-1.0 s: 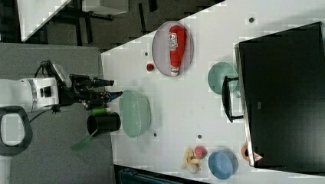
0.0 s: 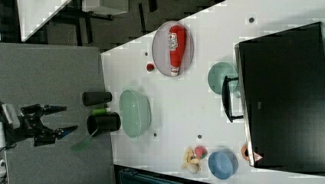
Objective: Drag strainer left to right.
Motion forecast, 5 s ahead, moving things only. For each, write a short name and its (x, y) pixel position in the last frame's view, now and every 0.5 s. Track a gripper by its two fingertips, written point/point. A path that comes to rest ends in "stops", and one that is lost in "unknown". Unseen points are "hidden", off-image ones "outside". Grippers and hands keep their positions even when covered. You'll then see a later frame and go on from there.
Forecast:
green oval strainer: (135, 113) (135, 113) (135, 113) (135, 113) (136, 113) (141, 112) (146, 111) (153, 110) (165, 108) (176, 107) (188, 106)
black robot gripper: (67, 108)/(78, 127) (88, 111)/(94, 127) (108, 114)/(110, 127) (122, 108)/(124, 124) (136, 102)/(139, 121) (143, 100)/(146, 121) (149, 100)/(152, 121) (157, 98)/(160, 121) (170, 96)/(172, 119) (182, 93)/(185, 118) (195, 92)/(198, 118)

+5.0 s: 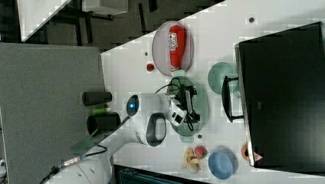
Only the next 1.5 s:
black robot gripper: (196, 93)/(200, 118) (171, 93)/(179, 115) (146, 94)/(158, 112) (133, 95)/(146, 110)

